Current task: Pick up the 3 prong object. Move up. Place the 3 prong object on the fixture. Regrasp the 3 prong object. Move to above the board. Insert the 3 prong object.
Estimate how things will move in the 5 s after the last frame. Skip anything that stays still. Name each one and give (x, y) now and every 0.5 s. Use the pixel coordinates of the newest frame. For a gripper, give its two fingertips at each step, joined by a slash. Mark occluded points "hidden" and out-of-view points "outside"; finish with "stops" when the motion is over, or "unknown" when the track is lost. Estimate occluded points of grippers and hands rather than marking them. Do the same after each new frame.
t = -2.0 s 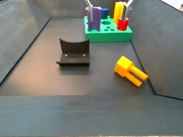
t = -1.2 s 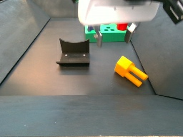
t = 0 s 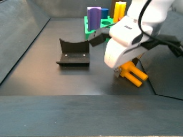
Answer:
orange 3 prong object: (130, 71) (130, 71) (130, 71) (130, 70) (130, 70) (131, 65) (133, 58) (136, 44) (137, 27) (139, 10) (121, 2)
gripper: (118, 75)/(132, 66) (117, 77)/(131, 67) (117, 76)/(130, 66) (122, 73)/(128, 69) (121, 72)/(127, 68) (120, 69)/(126, 65) (123, 61)/(130, 57) (125, 52)/(132, 49) (129, 38)/(137, 35) (124, 20)/(133, 19) (109, 6)/(121, 6)

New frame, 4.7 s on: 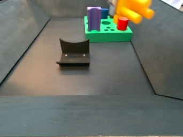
orange 3 prong object: (131, 5) (115, 1) (102, 3) (89, 8) (77, 12) (72, 16) (73, 33) (73, 46) stops
gripper: (117, 14)/(128, 13) (105, 2)/(118, 3) outside (84, 10)/(96, 10) (72, 13)/(83, 14) (68, 13)/(79, 13) (69, 30)/(79, 30) (69, 43)/(78, 43) (70, 43)/(79, 43) (62, 35)/(83, 35) (59, 18)/(83, 18)

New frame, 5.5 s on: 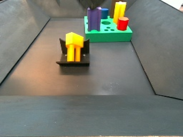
gripper: (60, 4)/(84, 2) (60, 5)/(84, 3) (60, 6)/(84, 4) (60, 6)/(85, 4) (60, 5)/(86, 4) (61, 4)/(86, 3) (60, 4)/(86, 2) (64, 22)/(88, 20) (65, 37)/(87, 35) (66, 47)/(86, 45) (69, 47)/(82, 45)

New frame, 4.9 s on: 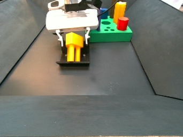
orange 3 prong object: (74, 46) (71, 40) (67, 25) (63, 8) (61, 1) hidden hidden hidden hidden hidden hidden
gripper: (65, 47)/(86, 45) (68, 40)/(77, 40) (63, 26)/(74, 27) (59, 9)/(71, 11) outside outside outside outside outside outside outside

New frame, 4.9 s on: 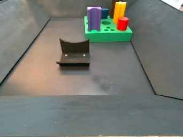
orange 3 prong object: hidden (110, 1) (110, 5) (111, 9) (112, 13) (112, 14) (112, 15) (111, 16) (111, 17) (111, 17) (111, 19)
gripper: outside outside outside/(115, 0) (108, 7)/(115, 8) (109, 9)/(115, 11) (111, 12)/(117, 14) (109, 12)/(116, 14) (109, 13)/(116, 15) (109, 15)/(115, 17) stops

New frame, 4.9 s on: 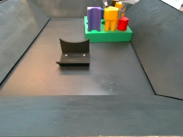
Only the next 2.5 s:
orange 3 prong object: (111, 18) (111, 20) (111, 21) (110, 22) (110, 24) (110, 25)
gripper: (109, 15)/(115, 17) (109, 17)/(115, 19) (109, 19)/(115, 21) (108, 19)/(115, 22) (109, 20)/(115, 23) (108, 22)/(114, 25)

